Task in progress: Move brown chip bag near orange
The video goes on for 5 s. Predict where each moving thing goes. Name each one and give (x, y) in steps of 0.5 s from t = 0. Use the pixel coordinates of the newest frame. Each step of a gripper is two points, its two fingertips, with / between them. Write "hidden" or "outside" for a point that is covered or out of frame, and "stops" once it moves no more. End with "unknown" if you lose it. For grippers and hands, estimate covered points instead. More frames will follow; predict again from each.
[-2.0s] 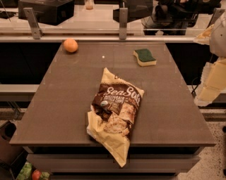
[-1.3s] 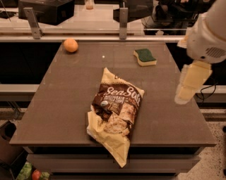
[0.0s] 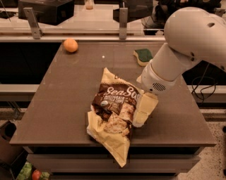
brown chip bag: (115, 114) (115, 114) (115, 114) (115, 114) (114, 115) (113, 114) (110, 114) (108, 113) (105, 113) stops
robot gripper: (137, 125)/(138, 81) (139, 129)/(138, 79) (139, 128)/(136, 75) (129, 131)/(128, 79) (120, 134)/(120, 82) (112, 136)/(113, 86) (107, 134)/(109, 88) (105, 131)/(108, 103) (105, 129)/(107, 119) (105, 129)/(106, 121) (105, 128)/(106, 121)

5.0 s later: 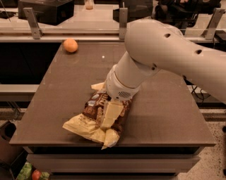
brown chip bag: (104, 112) (105, 105) (110, 82) (110, 67) (111, 52) (110, 41) (107, 37) (103, 36) (98, 34) (95, 38) (96, 42)
robot gripper: (105, 128)/(106, 121) (107, 119)/(108, 112) (113, 94)/(113, 87) (115, 78)/(113, 71) (116, 62)/(114, 56) (115, 50)/(113, 45) (112, 47)/(110, 41) (108, 45)/(106, 40) (103, 43)/(101, 37) (100, 45)/(99, 40) (100, 48)/(100, 43)

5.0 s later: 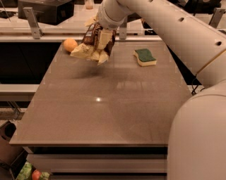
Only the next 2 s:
brown chip bag: (96, 42) (95, 42) (95, 41) (93, 41) (91, 38)
robot gripper: (100, 48)/(100, 43) (99, 48)/(99, 43) (99, 48)/(98, 43) (97, 47)/(97, 43) (95, 45)/(94, 40)

